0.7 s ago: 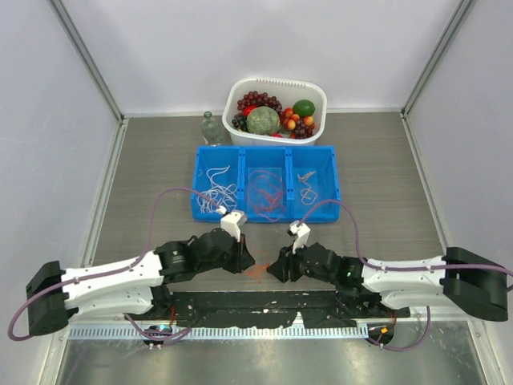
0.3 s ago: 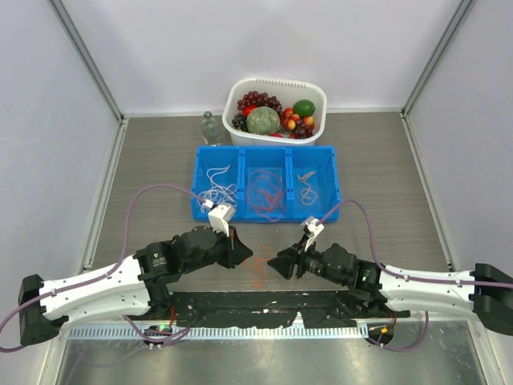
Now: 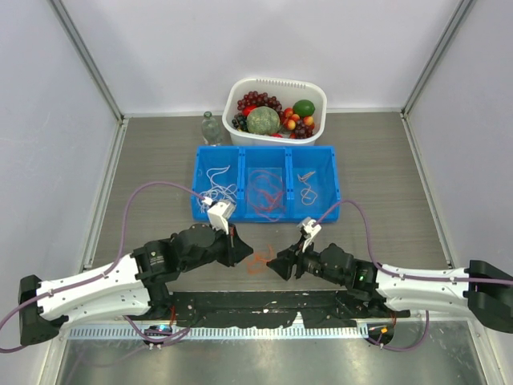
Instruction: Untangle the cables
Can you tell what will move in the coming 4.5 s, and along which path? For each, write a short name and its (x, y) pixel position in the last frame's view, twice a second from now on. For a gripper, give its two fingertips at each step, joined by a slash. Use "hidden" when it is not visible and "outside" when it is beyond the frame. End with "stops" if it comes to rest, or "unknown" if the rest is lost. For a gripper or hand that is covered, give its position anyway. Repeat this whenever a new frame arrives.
thin orange cable: (259, 261) (253, 260) (248, 255) (244, 242) (256, 231) (266, 235) (294, 199) (282, 189) (271, 187) (269, 196)
robot's left gripper: (251, 249)/(252, 249) (250, 241)/(251, 241) (248, 238)/(248, 238) (229, 229)/(230, 229) (203, 221)/(203, 222) (224, 230)/(225, 231) (237, 243)/(255, 249) (225, 240)/(244, 246) (223, 242)/(242, 247) (229, 241)/(247, 247)
robot's right gripper: (268, 263)/(277, 254) (258, 255)/(268, 248) (255, 242)/(262, 238) (257, 235)/(257, 235) (281, 225)/(281, 225) (297, 212)/(297, 212) (307, 185)/(307, 185) (294, 161)/(294, 161) (273, 169)/(287, 168) (287, 180)/(303, 177)

